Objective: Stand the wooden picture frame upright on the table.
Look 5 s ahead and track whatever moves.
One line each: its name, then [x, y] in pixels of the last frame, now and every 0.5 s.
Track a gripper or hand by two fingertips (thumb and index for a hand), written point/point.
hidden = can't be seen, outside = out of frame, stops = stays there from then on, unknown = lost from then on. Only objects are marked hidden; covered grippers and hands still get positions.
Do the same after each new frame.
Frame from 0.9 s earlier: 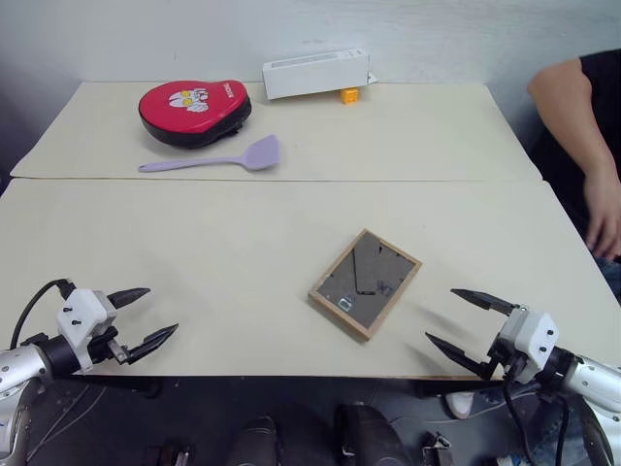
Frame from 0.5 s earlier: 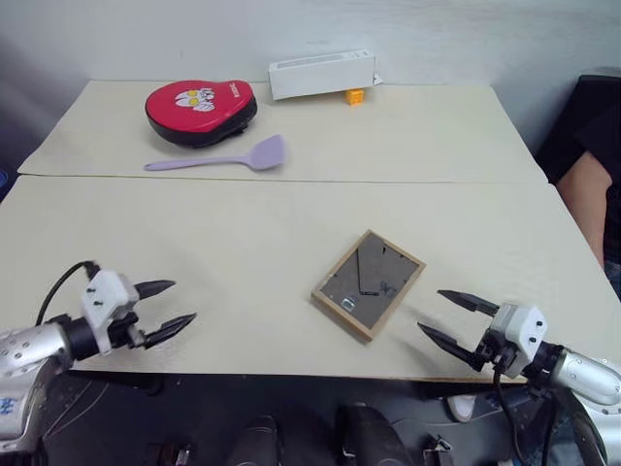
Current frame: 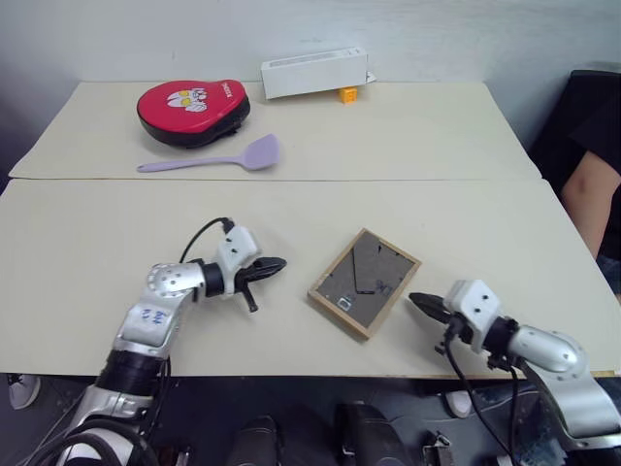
wooden picture frame: [366, 283] [322, 263] [317, 264] [313, 265] [311, 262] [312, 257] [303, 247] [301, 244] [299, 248] [287, 249] [299, 259]
left gripper: [285, 261]/[286, 264] [284, 270]/[285, 273] [261, 290]/[263, 291] [256, 293]/[262, 289] [290, 285]/[299, 275] [296, 285]/[303, 282] [284, 279]/[290, 282] [280, 278]/[285, 284] [280, 282]/[286, 288] [267, 283]/[272, 281] [276, 290]/[283, 286]
right gripper: [409, 294]/[408, 297] [356, 277]/[355, 280] [359, 282]/[358, 284] [355, 285]/[354, 288] [345, 284]/[344, 287] [343, 278]/[341, 286] [330, 244]/[325, 279] [314, 230]/[299, 278] [315, 240]/[305, 293] [358, 206]/[347, 262] [334, 209]/[334, 253]
human hand: outside outside outside [577, 392]/[594, 406] [567, 391]/[578, 401] [565, 390]/[575, 400] outside outside outside outside [578, 376]/[583, 387]

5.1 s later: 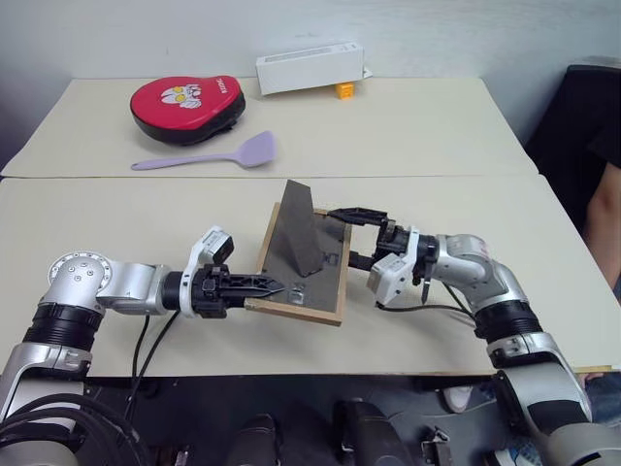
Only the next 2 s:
wooden picture frame: [303, 261] [307, 254] [310, 235] [333, 201] [335, 199]
left gripper: [279, 292]/[286, 287] [281, 283]/[292, 270] [195, 264]/[210, 271] [207, 258]/[227, 299] [209, 253]/[231, 293]
right gripper: [326, 213]/[328, 252] [323, 227]/[330, 247] [336, 214]/[339, 236] [336, 224]/[327, 234] [337, 222]/[328, 232]
human hand: [578, 376]/[583, 387] outside outside [565, 384]/[573, 398] [555, 382]/[563, 395]

